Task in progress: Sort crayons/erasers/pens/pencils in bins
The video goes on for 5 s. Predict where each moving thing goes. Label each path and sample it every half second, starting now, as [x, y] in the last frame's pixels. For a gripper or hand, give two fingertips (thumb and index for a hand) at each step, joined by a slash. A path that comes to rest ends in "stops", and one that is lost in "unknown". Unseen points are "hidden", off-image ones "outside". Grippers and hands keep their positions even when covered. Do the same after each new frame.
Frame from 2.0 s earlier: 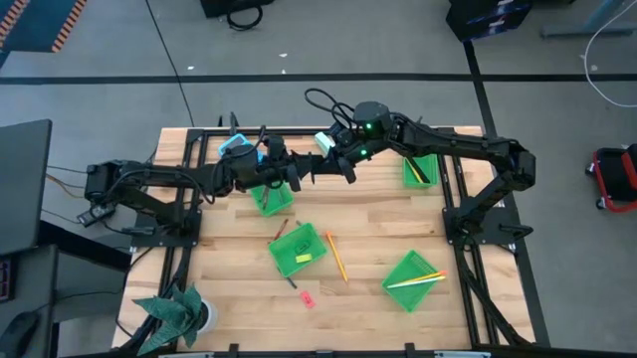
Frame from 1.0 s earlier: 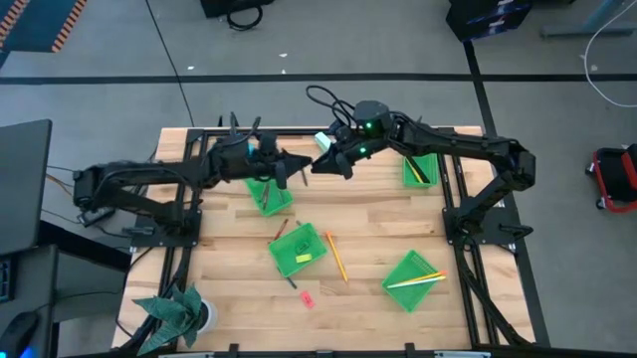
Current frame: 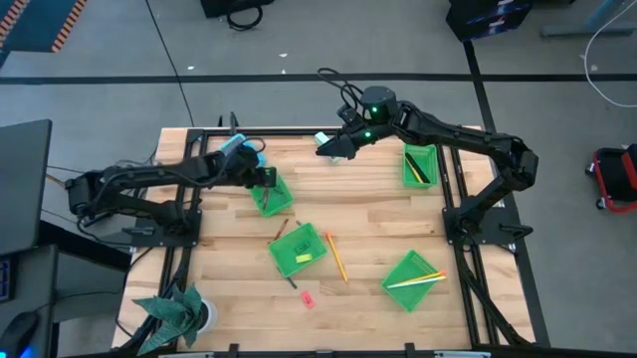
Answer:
robot's left gripper: [270, 178]/[272, 178] [269, 185]/[270, 185] [278, 172]/[281, 173] [266, 168]/[269, 170] [252, 179]/[254, 181] [256, 216]/[257, 217] [275, 222]/[280, 223] [282, 228]/[286, 229] stops
robot's right gripper: [316, 153]/[318, 150] [316, 151]/[318, 148] [317, 152]/[318, 149] [322, 140]/[324, 138] [318, 151]/[321, 149] [337, 177]/[345, 173] [340, 178]/[346, 172] [345, 173]/[350, 167] stops

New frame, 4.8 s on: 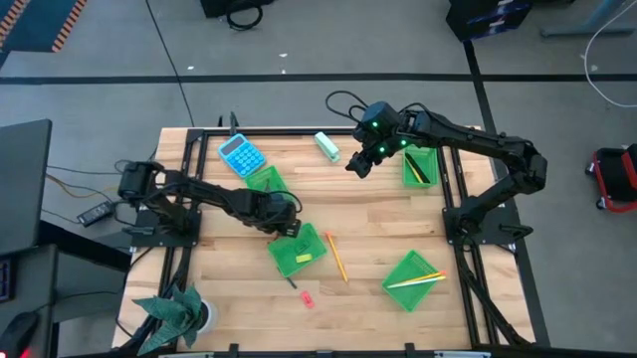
gray crayon: [305, 229] [305, 229] [305, 229] [305, 229] [305, 229] [305, 229] [313, 222] [320, 214] [325, 207] [327, 204] hidden
brown crayon: [281, 230] [280, 231] [279, 233] [279, 233] [279, 233] [286, 227] [302, 207] [294, 201] stops
robot's left gripper: [279, 228]/[286, 230] [278, 226]/[285, 229] [277, 230]/[283, 232] [278, 231]/[279, 232] [281, 231]/[282, 231] [286, 223]/[286, 223] [286, 206]/[286, 206] [284, 200]/[284, 200] [274, 191]/[275, 192] [272, 192]/[273, 193] [275, 198]/[275, 198]
robot's right gripper: [346, 169]/[351, 164] [346, 170]/[352, 164] [346, 170]/[352, 164] [346, 169]/[351, 164] [346, 169]/[351, 164] [346, 171]/[351, 166] [347, 172]/[352, 167] [340, 164]/[344, 156] [331, 182]/[338, 176] [331, 191]/[336, 182] [331, 198]/[334, 189]

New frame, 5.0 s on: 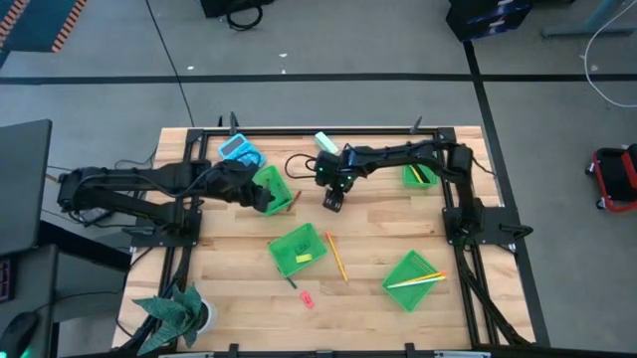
robot's left gripper: [275, 198]/[275, 198] [276, 209]/[277, 209] [276, 209]/[277, 209] [276, 208]/[277, 209] [276, 205]/[277, 206] [269, 197]/[270, 197] [266, 182]/[267, 182] [274, 165]/[280, 163] [278, 173]/[289, 170] [276, 168]/[286, 165] [276, 169]/[285, 166]
robot's right gripper: [331, 198]/[334, 189] [332, 196]/[336, 189] [335, 194]/[337, 190] [336, 196]/[336, 195] [316, 186]/[316, 185] [287, 181]/[287, 180] [282, 177]/[282, 176] stops

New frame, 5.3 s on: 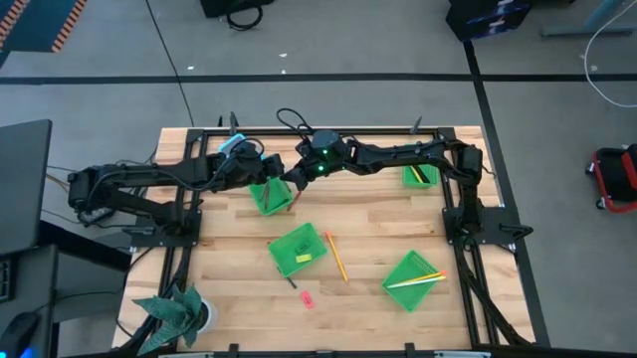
human hand: outside outside outside outside outside outside outside outside [557, 110]/[553, 121] [509, 64]/[513, 74] [459, 20]/[465, 30]
robot's left gripper: [276, 168]/[284, 165] [278, 167]/[286, 164] [279, 165]/[285, 162] [278, 165]/[284, 162] [279, 164]/[283, 163] [280, 163]/[281, 163] [270, 164]/[272, 163] [268, 169]/[271, 169] [272, 183]/[276, 183] [274, 183]/[277, 184] [274, 170]/[277, 171]
robot's right gripper: [281, 178]/[282, 177] [279, 173]/[280, 172] [279, 173]/[280, 172] [279, 166]/[280, 166] [278, 167]/[279, 167] [278, 167]/[279, 167] [284, 170]/[285, 169] [290, 185]/[290, 183] [304, 194]/[304, 193] [304, 191]/[304, 188] [299, 197]/[298, 190]

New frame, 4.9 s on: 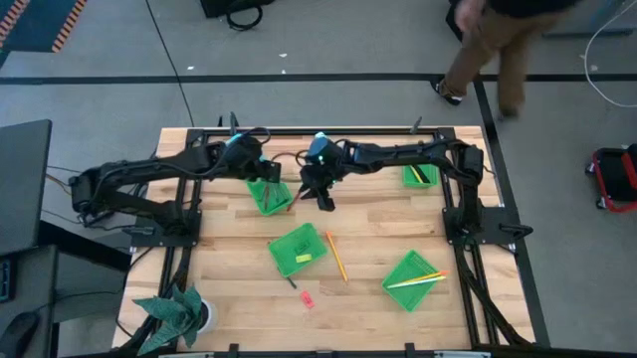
robot's left gripper: [274, 171]/[278, 172] [271, 168]/[274, 169] [288, 166]/[290, 168] [310, 167]/[314, 171] [306, 178]/[312, 184] [299, 187]/[305, 194] [297, 186]/[302, 193] [296, 188]/[301, 195] [291, 193]/[296, 199] [294, 196]/[299, 201] [300, 200]/[304, 204]
robot's right gripper: [301, 199]/[300, 193] [297, 193]/[297, 185] [329, 182]/[330, 174] [353, 170]/[354, 163] [380, 162]/[381, 154] [389, 158]/[390, 151] stops

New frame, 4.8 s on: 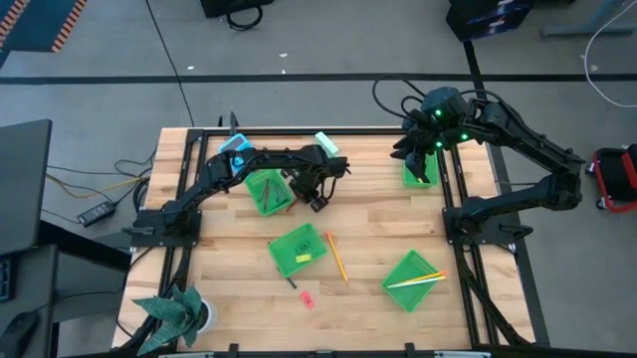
brown crayon: [294, 204] [295, 204] [299, 203] [309, 197] [298, 191] [288, 186] [279, 189] [271, 191] [266, 193] stops
robot's left gripper: [299, 199]/[303, 204] [302, 202]/[304, 204] [305, 203]/[307, 204] [318, 190]/[319, 192] [315, 176]/[316, 178] [297, 180]/[297, 181] [274, 189]/[276, 190] [273, 180]/[274, 180] [265, 180]/[267, 180] [270, 185]/[271, 185] [269, 188]/[271, 188]
robot's right gripper: [390, 157]/[393, 149] [391, 157]/[393, 149] [390, 157]/[393, 149] [385, 146]/[388, 139] [385, 144]/[389, 137] [387, 139]/[392, 134] [376, 145]/[381, 141] [370, 157]/[375, 151] [387, 135]/[392, 128] stops

